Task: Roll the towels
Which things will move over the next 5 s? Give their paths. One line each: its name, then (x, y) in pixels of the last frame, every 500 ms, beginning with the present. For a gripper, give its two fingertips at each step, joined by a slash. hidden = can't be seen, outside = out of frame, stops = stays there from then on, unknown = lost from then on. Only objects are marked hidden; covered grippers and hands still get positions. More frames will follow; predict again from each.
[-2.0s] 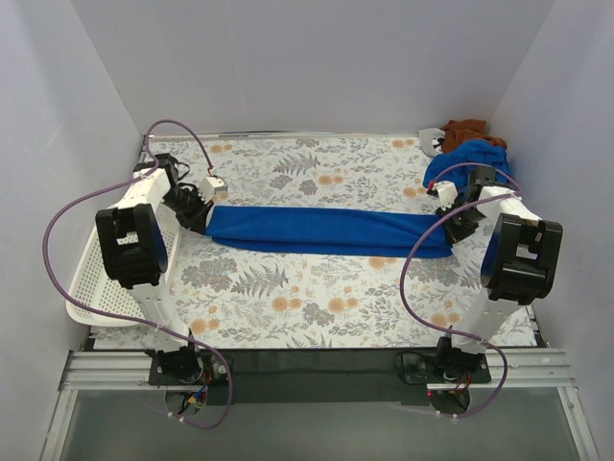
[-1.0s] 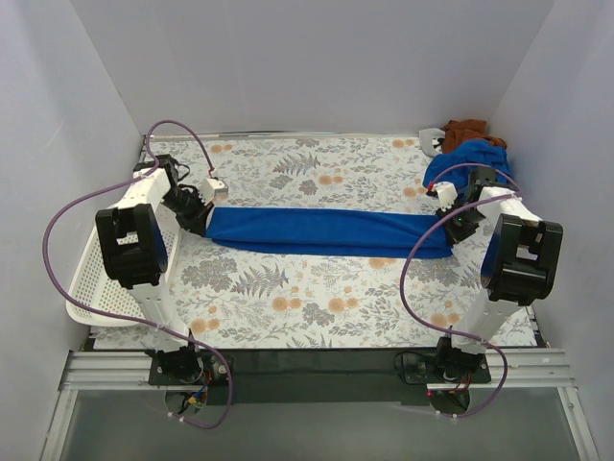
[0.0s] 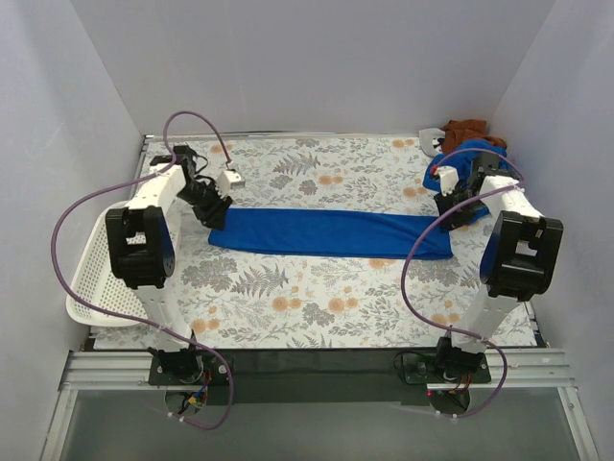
blue folded towel: (329, 233) (331, 236) (326, 239) (320, 241) (320, 241) (320, 241) (327, 223) (333, 205) (333, 227) (330, 253) (326, 244)
robot's left gripper: (221, 222)/(225, 229) (226, 251)/(229, 257) (221, 231)/(227, 241) (216, 204)/(226, 213) (212, 212)/(220, 219) (214, 217)/(216, 219) (213, 212)/(215, 213) (205, 181)/(207, 183) (192, 206)/(194, 208) (201, 232)/(203, 234) (212, 218)/(214, 219)
robot's right gripper: (441, 231)/(446, 228) (443, 255)/(454, 247) (441, 229)/(452, 223) (430, 222)/(441, 217) (434, 223)/(436, 222) (436, 223)/(437, 222) (448, 206)/(450, 205) (464, 188)/(466, 187) (480, 214)/(483, 213) (465, 238)/(467, 237) (452, 217)/(454, 216)

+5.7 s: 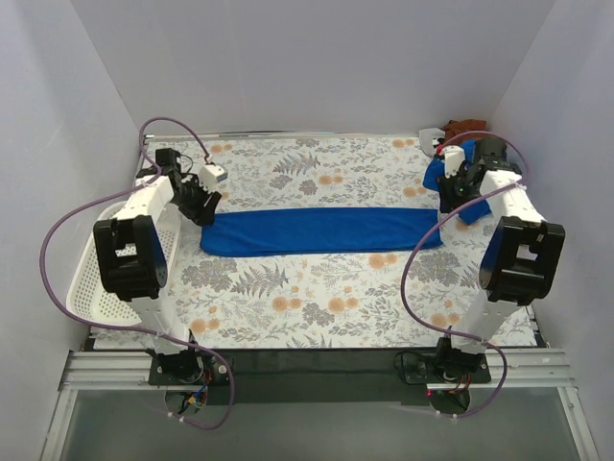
blue folded towel: (321, 231) (321, 231) (329, 243) (331, 246) (331, 246) (337, 246) (339, 246) (324, 246) (319, 247) stops
robot's left gripper: (204, 214)/(214, 223) (214, 244)/(222, 253) (218, 262)/(224, 270) (226, 237)/(238, 248) (226, 234)/(239, 245) (225, 231)/(241, 245) (224, 224)/(245, 239) (222, 219)/(245, 233) (221, 219)/(244, 233) (223, 221)/(243, 233) (242, 250)/(249, 255)
robot's right gripper: (441, 211)/(450, 207) (430, 243)/(437, 240) (442, 256)/(452, 251) (452, 234)/(466, 231) (443, 249)/(458, 248) (458, 247)/(460, 247) (435, 227)/(437, 227) (379, 237)/(381, 237) (362, 242)/(363, 242) (355, 242)/(363, 241) (384, 227)/(387, 225)

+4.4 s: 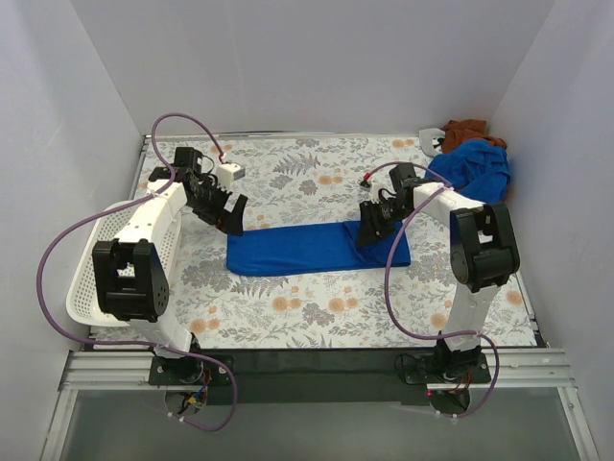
blue folded towel: (319, 248) (319, 248) (312, 245) (306, 244) (305, 245) (306, 242) stops
robot's left gripper: (221, 220)/(244, 233) (241, 245)/(249, 250) (245, 248)/(248, 250) (257, 190)/(270, 201) (255, 205)/(263, 211) (275, 193)/(283, 199) (284, 181)/(298, 195) (299, 269)/(297, 287) (308, 306)/(303, 323) (305, 321)/(304, 324) (311, 288)/(310, 291)
robot's right gripper: (356, 245)/(363, 244) (382, 222)/(386, 221) (383, 253)/(386, 251) (342, 274)/(345, 271) (352, 267)/(356, 264) (334, 293)/(338, 290) (327, 265)/(333, 256) (323, 266)/(328, 262) (326, 272)/(330, 269) (330, 276)/(336, 272) (338, 258)/(351, 248)

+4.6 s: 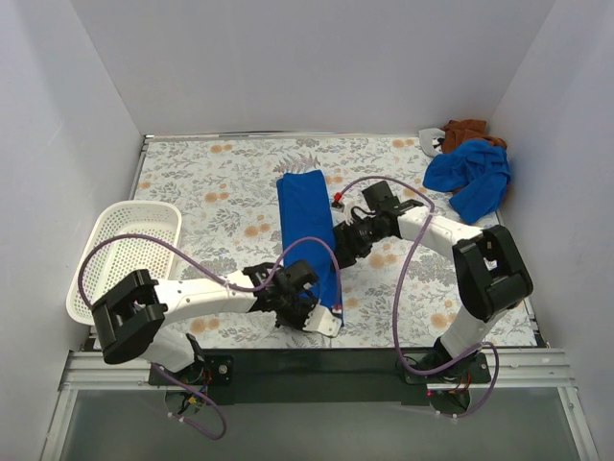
blue folded towel: (310, 245) (309, 238) (309, 232) (309, 233) (309, 233) (308, 233) (308, 233) (308, 233) (308, 233) (313, 242) (313, 243)
robot's left gripper: (303, 324)/(302, 327) (307, 274)/(307, 277) (302, 265)/(302, 267) (291, 253)/(292, 271) (304, 279)/(301, 297) (305, 286)/(304, 290) (302, 287)/(301, 289) (302, 287)/(302, 289) (301, 285)/(301, 287) (277, 262)/(279, 270) (287, 273)/(285, 291)
robot's right gripper: (331, 268)/(340, 261) (340, 258)/(352, 248) (334, 254)/(339, 250) (328, 268)/(332, 267) (329, 265)/(332, 264) (345, 247)/(354, 244) (352, 251)/(357, 236) (320, 288)/(318, 266) (322, 288)/(322, 286) (323, 296)/(323, 295) (318, 293)/(318, 292)

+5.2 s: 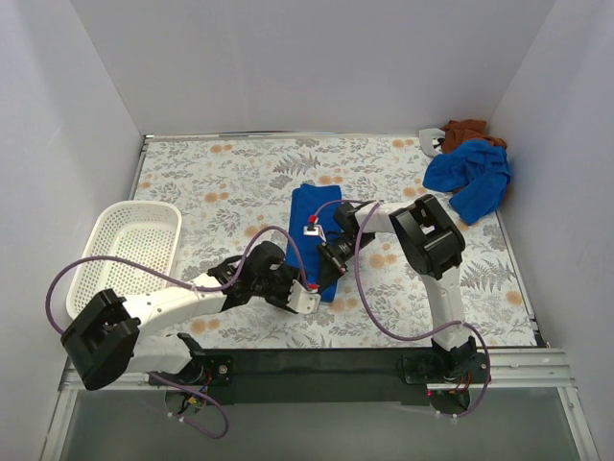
blue folded towel: (314, 243) (314, 243) (315, 242) (315, 242) (315, 242) (319, 251) (322, 259) stops
robot's left gripper: (300, 277)/(296, 295) (310, 288)/(309, 292) (309, 292)/(308, 295) (311, 292)/(311, 293) (310, 290)/(310, 292) (278, 255)/(278, 262) (285, 266)/(283, 285) (311, 296)/(306, 311) (312, 305)/(310, 309) (312, 301)/(311, 304) (312, 299)/(312, 300)
robot's right gripper: (316, 291)/(316, 291) (325, 278)/(327, 278) (355, 249)/(361, 238) (323, 286)/(327, 260) (320, 291)/(321, 287) (324, 309)/(324, 307) (327, 305)/(327, 304) (325, 304)/(326, 304) (344, 266)/(350, 258) (362, 256)/(368, 240) (335, 299)/(337, 269)

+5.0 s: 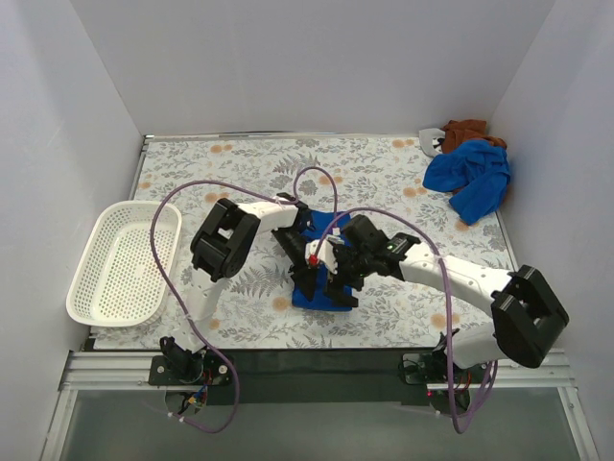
robot's left gripper: (312, 299)/(312, 300) (310, 293)/(311, 294) (283, 246)/(286, 258) (304, 276)/(302, 297) (323, 292)/(320, 299) (325, 294)/(325, 300) (323, 286)/(323, 289) (321, 282)/(322, 285) (298, 257)/(300, 264) (280, 250)/(283, 269) (312, 266)/(307, 287)
robot's right gripper: (333, 301)/(335, 272) (330, 298)/(330, 295) (332, 303)/(332, 301) (332, 300)/(332, 299) (333, 298)/(333, 296) (367, 247)/(374, 234) (359, 276)/(363, 257) (334, 294)/(334, 281) (327, 286)/(327, 282) stops

